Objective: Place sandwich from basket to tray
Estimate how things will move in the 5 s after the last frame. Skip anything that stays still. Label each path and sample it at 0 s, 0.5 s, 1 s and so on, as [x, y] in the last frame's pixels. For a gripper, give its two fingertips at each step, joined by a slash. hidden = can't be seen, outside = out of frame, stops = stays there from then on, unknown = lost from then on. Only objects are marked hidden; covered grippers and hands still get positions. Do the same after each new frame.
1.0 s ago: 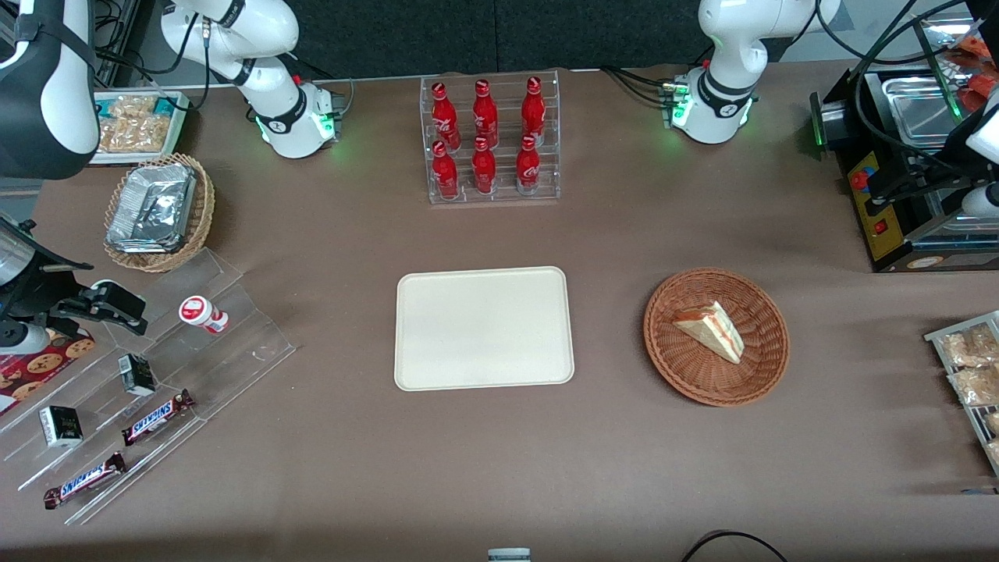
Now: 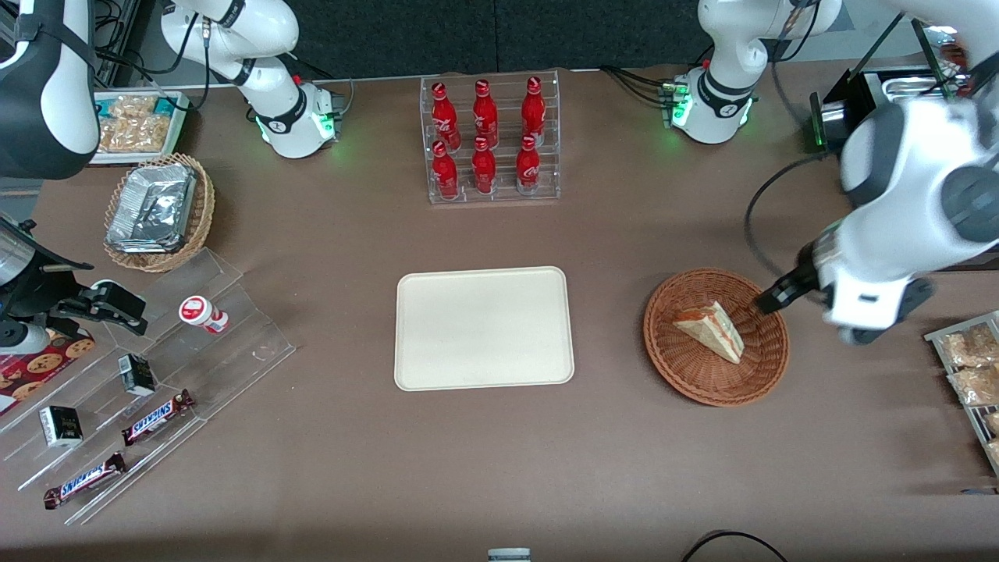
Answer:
triangular sandwich: [712, 329] [712, 329] [712, 329] [710, 327] [700, 316] [671, 307] [556, 301] [506, 306] [480, 314] stops
right gripper: [843, 331]/[877, 309] [801, 335]/[828, 315] [758, 340]/[779, 322] [723, 341]/[739, 324] [713, 331]/[728, 314] [680, 323]/[696, 307] [550, 319]/[572, 312] [496, 324]/[520, 321] [470, 331]/[494, 331] [513, 336]/[543, 335] [557, 340]/[593, 339]

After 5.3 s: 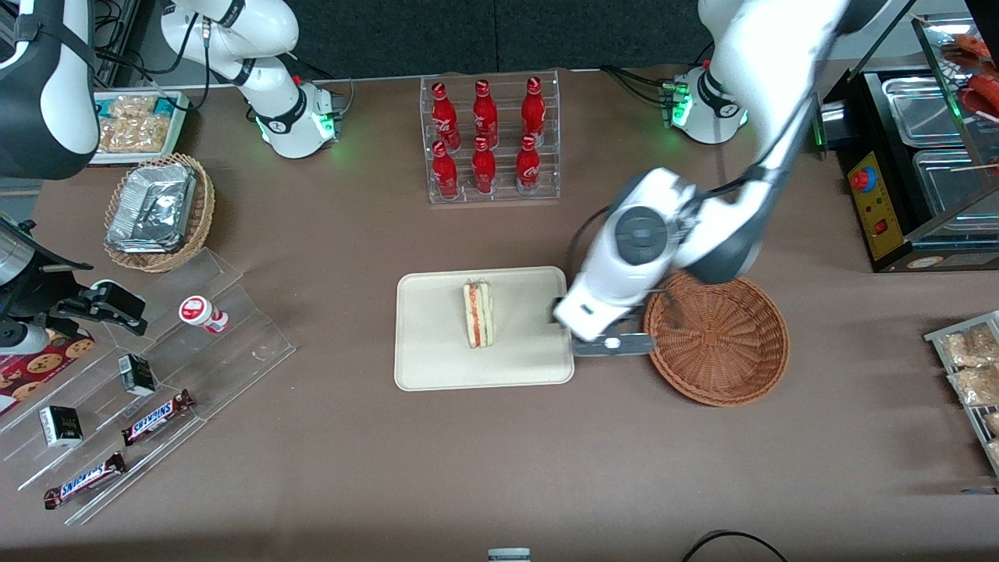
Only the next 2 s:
right gripper: [585, 343]/[626, 342] [754, 312]/[798, 311] [877, 283]/[924, 281] [916, 264]/[962, 263] [922, 262]/[969, 261]

